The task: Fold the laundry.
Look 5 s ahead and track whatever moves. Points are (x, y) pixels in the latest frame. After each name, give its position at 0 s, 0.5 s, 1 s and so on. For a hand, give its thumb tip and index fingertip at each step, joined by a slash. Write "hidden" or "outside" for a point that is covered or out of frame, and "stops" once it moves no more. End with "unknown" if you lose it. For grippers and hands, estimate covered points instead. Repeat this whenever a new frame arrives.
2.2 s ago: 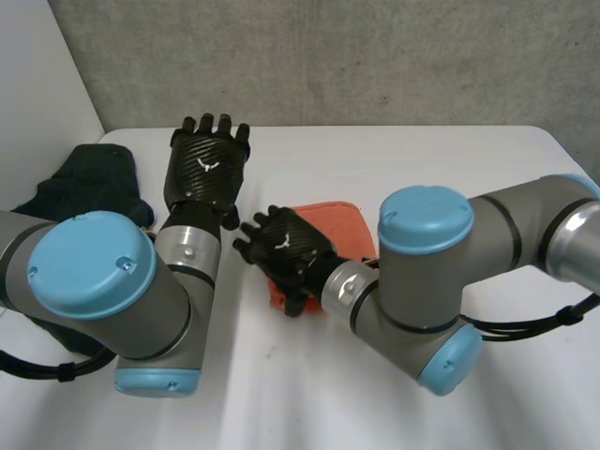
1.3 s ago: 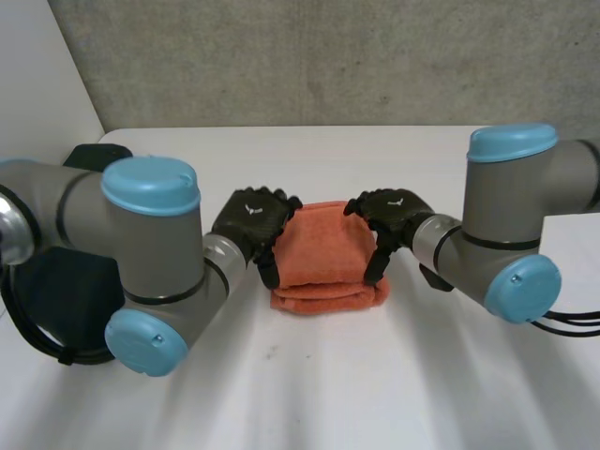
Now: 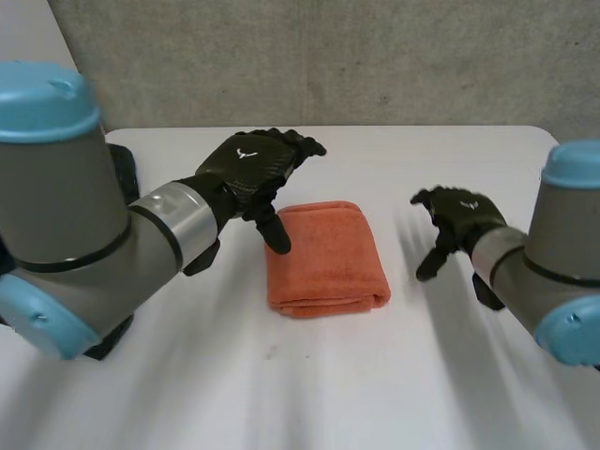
orange towel: (325, 260) (322, 255) (319, 251) (366, 239) (488, 216) (561, 202) stops
dark navy shorts: (86, 250) (86, 250) (86, 250) (86, 250) (86, 250) (86, 250) (86, 250) (87, 251) (151, 266) (274, 291) (274, 291)
left robot hand: (284, 250)/(324, 152) (288, 255)/(330, 155) (292, 259)/(335, 158) (295, 266)/(338, 165) (296, 277)/(336, 180) (263, 267)/(301, 179) (181, 227)/(214, 156) (112, 205)/(138, 156) (182, 269)/(204, 223) (322, 331)/(355, 238) (235, 308)/(250, 220)
right robot hand: (421, 277)/(412, 201) (395, 269)/(389, 210) (370, 262)/(366, 219) (354, 258)/(352, 225) outside outside outside (379, 237)/(341, 155) (405, 282)/(365, 204) (440, 244)/(415, 170) (357, 231)/(339, 185)

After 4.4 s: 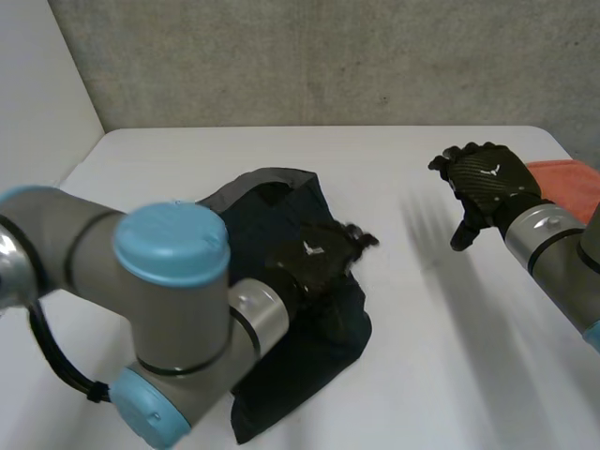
dark navy shorts: (274, 291) (274, 291) (274, 291) (309, 289) (345, 288) (357, 288) (354, 288) (350, 290) (345, 293) (340, 296) (347, 263)
left robot hand: (339, 336)/(376, 242) (253, 312)/(271, 224) (166, 289)/(166, 206) (185, 318)/(193, 230) (205, 347)/(221, 254) (216, 354)/(232, 275) (221, 347)/(232, 294) (217, 339)/(230, 297) (211, 332)/(226, 295) (206, 325)/(223, 293) (231, 201)/(243, 176)
right robot hand: (457, 247)/(430, 167) (374, 233)/(354, 182) (291, 220)/(278, 197) (384, 236)/(354, 190) (477, 252)/(430, 184) (464, 251)/(424, 191) (380, 237)/(364, 208) (386, 267)/(374, 246) (414, 309)/(402, 289) (443, 350)/(429, 333) (454, 255)/(439, 233)

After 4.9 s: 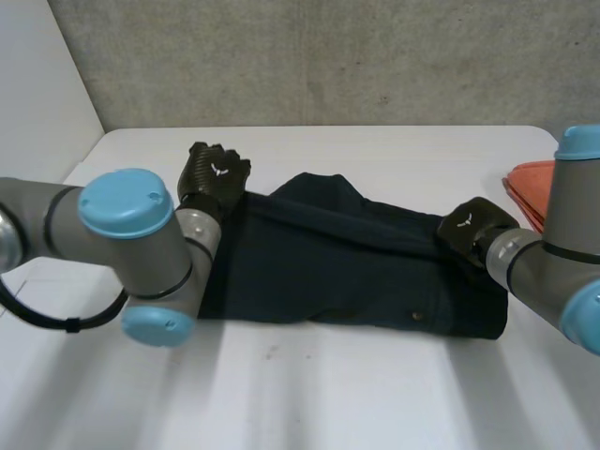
dark navy shorts: (347, 266) (347, 237) (347, 208) (350, 229) (353, 257) (357, 283) (366, 290) (376, 296) (376, 303) (359, 310) (359, 310)
left robot hand: (234, 204)/(247, 180) (206, 174)/(216, 144) (177, 144)/(186, 107) (199, 160)/(210, 111) (228, 182)/(241, 119) (255, 205)/(270, 129) (256, 236)/(276, 149) (255, 258)/(278, 162) (257, 253)/(277, 152) (276, 260)/(293, 158) (297, 329)/(306, 249)
right robot hand: (452, 260)/(438, 238) (469, 223)/(452, 199) (485, 187)/(465, 159) (479, 194)/(458, 151) (470, 207)/(449, 148) (463, 222)/(442, 150) (485, 272)/(469, 221) (457, 309)/(444, 274) (358, 302)/(334, 249) (401, 277)/(358, 183) (412, 293)/(379, 212)

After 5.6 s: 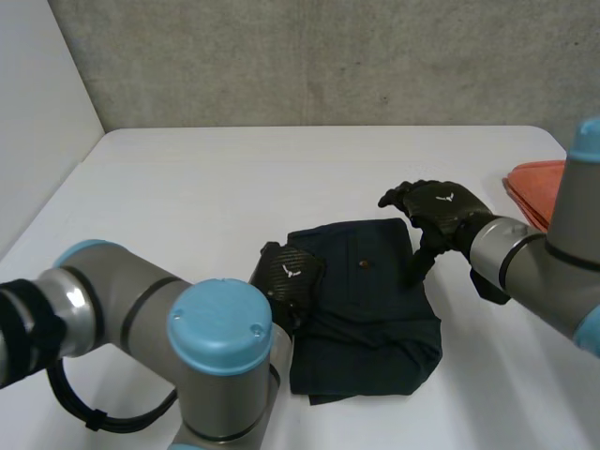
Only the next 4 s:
dark navy shorts: (358, 311) (354, 321) (356, 321) (356, 321) (353, 320) (350, 319) (370, 292) (423, 226) (476, 160)
left robot hand: (302, 330)/(316, 262) (314, 356)/(321, 279) (304, 346)/(311, 265) (299, 331)/(310, 245) (300, 309)/(320, 217) (302, 288)/(330, 189) (306, 277)/(341, 173) (315, 282)/(352, 177) (323, 287)/(363, 181)
right robot hand: (408, 284)/(380, 204) (397, 320)/(357, 248) (399, 327)/(367, 253) (401, 340)/(372, 262) (402, 360)/(370, 279) (403, 380)/(367, 295) (421, 353)/(387, 273) (466, 255)/(440, 192) (512, 156)/(493, 112)

